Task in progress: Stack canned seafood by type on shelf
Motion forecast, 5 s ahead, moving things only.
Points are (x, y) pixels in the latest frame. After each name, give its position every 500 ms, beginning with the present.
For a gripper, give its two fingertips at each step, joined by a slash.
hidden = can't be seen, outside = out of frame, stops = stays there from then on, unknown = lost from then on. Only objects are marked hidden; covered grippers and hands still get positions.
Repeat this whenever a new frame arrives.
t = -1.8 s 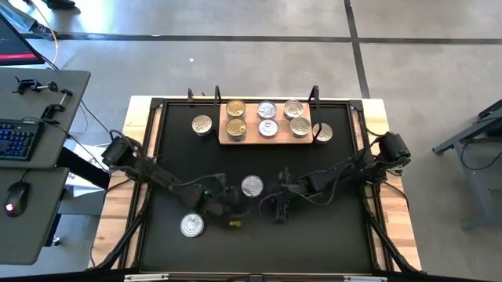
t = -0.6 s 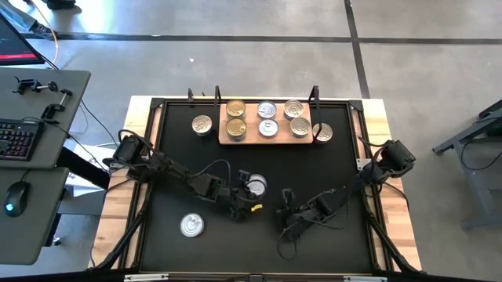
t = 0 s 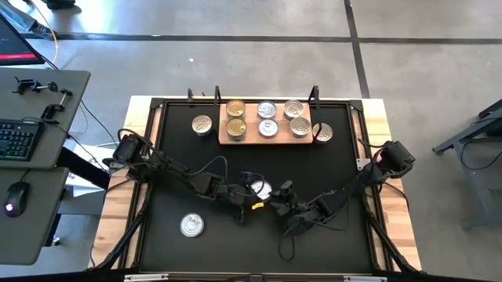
silver can with pink label: (261, 190) (265, 193) (269, 171) (268, 135) (266, 110) stops
left gripper: (260, 181)/(263, 200) (265, 184)/(265, 203) (248, 182)/(249, 202) (235, 187)/(231, 203) (230, 194)/(222, 206) (230, 194)/(221, 207) (230, 195)/(221, 207) (228, 197)/(217, 208) (217, 197)/(206, 208) (215, 176)/(208, 193) (211, 138)/(212, 157)
right gripper: (267, 193)/(267, 204) (264, 193)/(264, 203) (270, 171)/(268, 181) (269, 134)/(268, 145) (265, 109)/(265, 120) (265, 109)/(265, 121) (271, 136)/(271, 149) (282, 176)/(283, 190) (299, 197)/(297, 212) (323, 184)/(321, 201) (318, 183)/(318, 197)

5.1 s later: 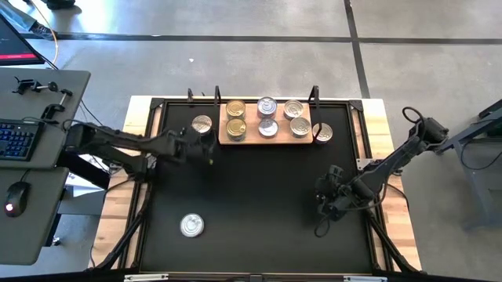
gold-lidded can with blue label: (202, 126) (203, 126) hidden hidden (254, 208) (259, 211) (262, 209) (268, 208) (272, 208) (275, 201) (281, 164)
left gripper: (210, 130)/(213, 149) (202, 117)/(208, 136) (202, 122)/(206, 141) (223, 156)/(227, 175) (250, 198)/(257, 217) (252, 202)/(262, 220) (260, 199)/(263, 220) (269, 197)/(266, 218) (274, 197)/(269, 218) (272, 196)/(266, 218) (249, 191)/(247, 213)
right gripper: (316, 183)/(315, 197) (316, 183)/(315, 197) (315, 185)/(314, 199) (310, 188)/(309, 203) (302, 196)/(300, 212) (287, 211)/(285, 229) (278, 218)/(280, 231) (289, 217)/(291, 228) (287, 205)/(288, 222) (273, 193)/(272, 206) (280, 158)/(278, 171)

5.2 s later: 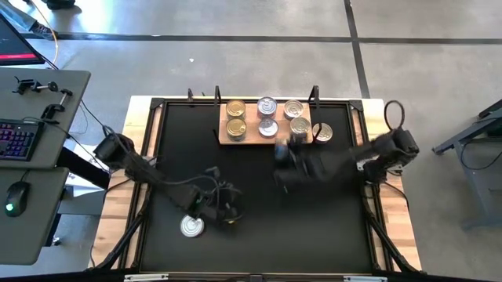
gold-lidded can with blue label: (284, 150) hidden hidden hidden (294, 107) stops
silver can with pink label: (192, 225) (192, 225) (192, 225) (192, 225) (192, 225) (192, 225) (230, 212) (249, 203) (252, 201) (257, 196) (262, 195)
left gripper: (240, 189)/(239, 211) (230, 193)/(232, 209) (230, 193)/(232, 209) (234, 194)/(233, 211) (231, 200)/(228, 217) (199, 212)/(201, 231) (225, 204)/(234, 222) (243, 194)/(252, 212) (250, 191)/(254, 211) (257, 185)/(257, 206) (263, 185)/(262, 205)
right gripper: (283, 144)/(281, 157) (291, 101)/(291, 112) (292, 105)/(292, 115) (290, 107)/(290, 119) (279, 139)/(279, 153) (277, 179)/(275, 196) (277, 182)/(273, 200) (278, 185)/(273, 204) (277, 192)/(276, 211) (271, 199)/(272, 217) (267, 195)/(268, 209)

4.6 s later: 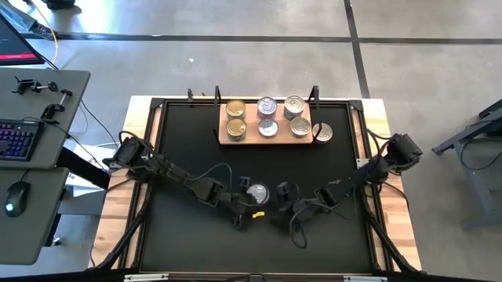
silver can with pink label: (258, 194) (263, 195) (267, 193) (276, 173) (275, 138) (274, 131) (272, 130) (270, 128) stops
left gripper: (258, 184)/(258, 204) (264, 185)/(263, 205) (260, 183)/(259, 206) (236, 181)/(238, 201) (229, 189)/(231, 197) (230, 189)/(232, 196) stops
right gripper: (270, 201)/(271, 219) (266, 194)/(267, 207) (265, 190)/(267, 200) (277, 172)/(275, 181) (277, 138)/(274, 147) (276, 130)/(272, 141) (273, 129)/(270, 139) (270, 128)/(268, 137) (268, 128)/(267, 138) (269, 130)/(268, 142) (287, 161)/(288, 173)

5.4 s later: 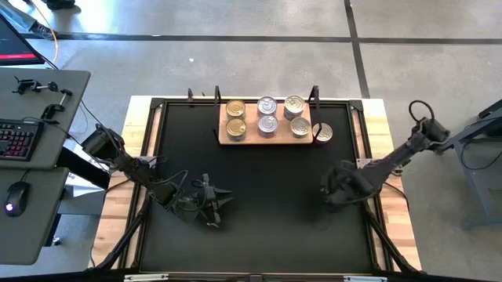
gold-lidded can with blue label: (322, 133) (322, 133) (322, 133) (322, 133) hidden hidden (339, 150) (339, 149) (336, 151) (331, 155) (310, 172)
left gripper: (232, 192)/(234, 198) (238, 187)/(239, 193) (241, 185)/(242, 192) (242, 186)/(243, 192) (242, 186)/(243, 192) (242, 186)/(243, 192) (242, 185)/(242, 192) (242, 186)/(243, 193) (242, 189)/(244, 196) (242, 192)/(244, 199) (239, 196)/(239, 204)
right gripper: (322, 183)/(322, 193) (322, 161)/(319, 173) (320, 143)/(316, 154) (321, 133)/(317, 142) (325, 135)/(320, 144) (329, 143)/(325, 152) (337, 145)/(333, 154) (339, 145)/(336, 154) (337, 147)/(333, 157) (332, 151)/(329, 160) (312, 166)/(310, 174)

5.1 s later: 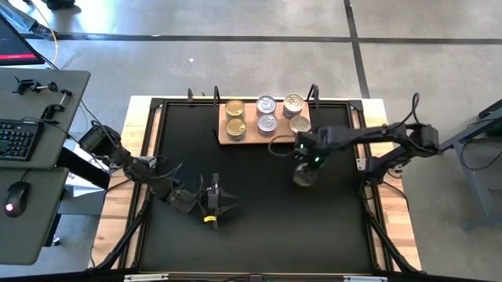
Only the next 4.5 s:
gold-lidded can with blue label: (305, 175) (275, 179) (271, 178) (266, 178) (265, 181) (263, 186) (251, 196) (246, 210) (248, 211) (253, 208)
left gripper: (238, 197)/(238, 205) (241, 192)/(240, 200) (252, 189)/(250, 194) (263, 186)/(261, 188) (266, 185)/(264, 188) (264, 189)/(262, 192) (252, 192)/(249, 201) (247, 204)/(241, 213) (248, 204)/(243, 213) (252, 201)/(248, 210)
right gripper: (307, 170)/(306, 178) (274, 178)/(276, 182) (269, 177)/(272, 181) (264, 177)/(268, 181) (264, 180)/(267, 184) (277, 182)/(278, 192) (278, 189)/(277, 201) (277, 190)/(276, 211) (266, 195)/(264, 217) (257, 199)/(254, 217)

